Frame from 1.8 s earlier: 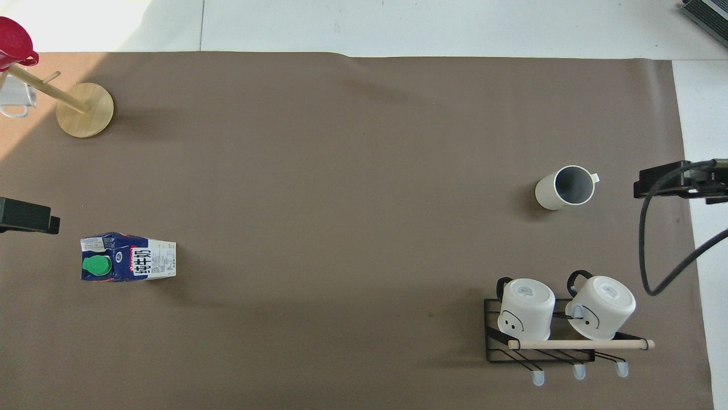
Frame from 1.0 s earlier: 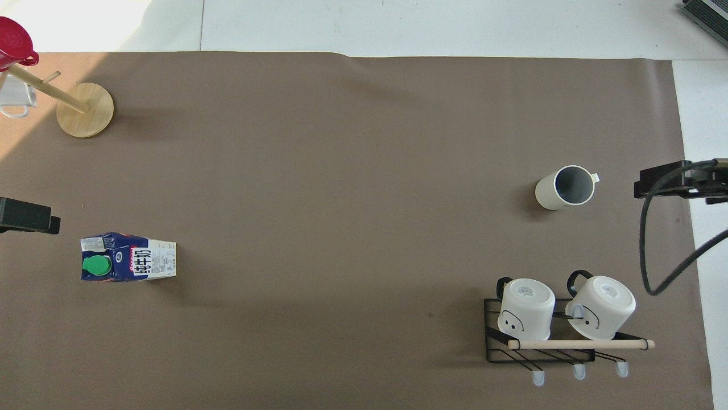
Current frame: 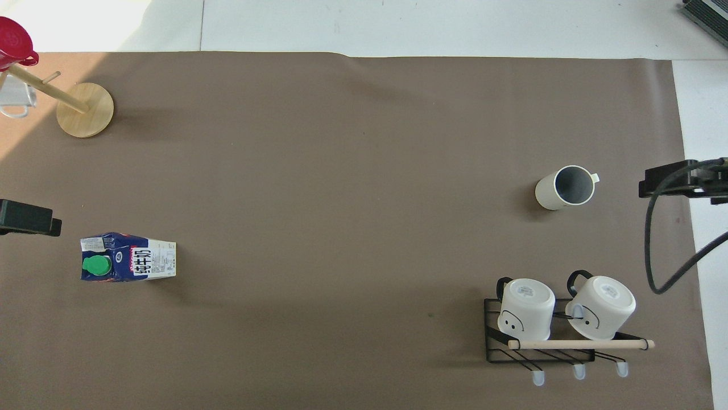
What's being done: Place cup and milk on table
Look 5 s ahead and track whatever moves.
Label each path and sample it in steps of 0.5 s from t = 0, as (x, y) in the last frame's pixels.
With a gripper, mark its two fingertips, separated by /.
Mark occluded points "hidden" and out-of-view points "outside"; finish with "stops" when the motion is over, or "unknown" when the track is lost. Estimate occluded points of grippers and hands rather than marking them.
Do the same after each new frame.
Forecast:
white cup with grey inside: (566, 188) (566, 188) (566, 188) (566, 188) (566, 188) (566, 188) (566, 188) (566, 188) (565, 186) (548, 178) (485, 182)
robot's left gripper: (53, 227)/outside (55, 231)/outside (61, 239)/outside (74, 249)/(10, 251) (93, 247)/(34, 249) (97, 247)/(39, 249) (101, 247)/(44, 249) (110, 247)/(55, 249) (120, 248)/(67, 250) (128, 252)/(77, 253) (122, 255)/(72, 254)
robot's right gripper: (713, 195)/(645, 189) (718, 195)/(650, 188) (715, 195)/(648, 188) (713, 185)/(647, 178) (653, 170)/(599, 166) (603, 189)/(558, 186) (584, 186)/(542, 184) (570, 188)/(534, 186) (549, 186)/(546, 186) (532, 173)/(530, 173) (467, 177)/(465, 177)

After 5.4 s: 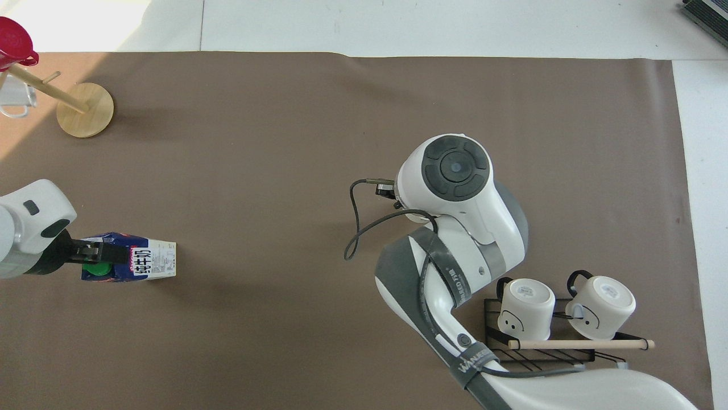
white cup with grey inside: (423, 205) hidden hidden hidden hidden hidden (333, 236) stops
blue and white milk carton: (129, 257) (129, 257) (129, 257) (129, 257) (127, 256) (121, 249) (142, 237) (200, 234) (245, 233) (264, 231) (265, 232)
robot's left gripper: (123, 255)/(73, 254) (126, 257)/(79, 255) (124, 257)/(88, 255) (121, 257)/(93, 255) (120, 257)/(93, 255) (107, 251)/(80, 249) (130, 235)/(101, 236) (203, 233)/(175, 235) (259, 230)/(234, 231) (263, 228)/(240, 229) (266, 229)/(243, 230)
robot's right gripper: (410, 196)/(408, 196) (349, 225)/(347, 224) (326, 232)/(324, 231) (324, 231)/(321, 230) (331, 231)/(315, 225) (343, 224)/(303, 208) (407, 189)/(361, 168) (522, 178)/(467, 160) (626, 185)/(561, 174) (655, 196)/(590, 187) (670, 191)/(605, 182)

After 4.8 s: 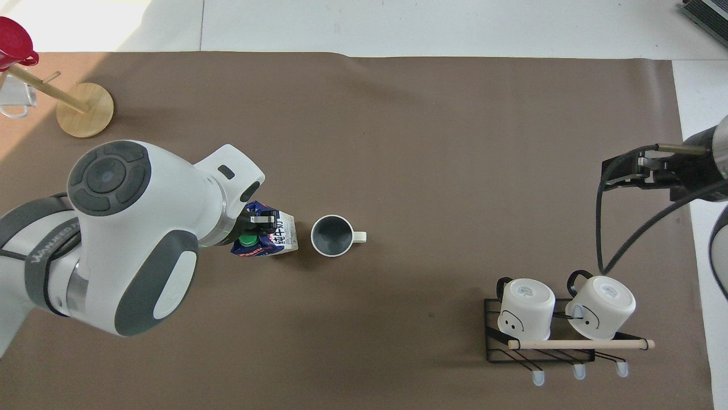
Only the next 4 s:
robot's left gripper: (263, 228)/(241, 230) (268, 229)/(245, 231) (267, 229)/(245, 231) (268, 230)/(245, 231) (279, 221)/(229, 224) (219, 206)/(162, 209) (150, 205)/(90, 206) (119, 207)/(57, 211) (106, 209)/(41, 212)

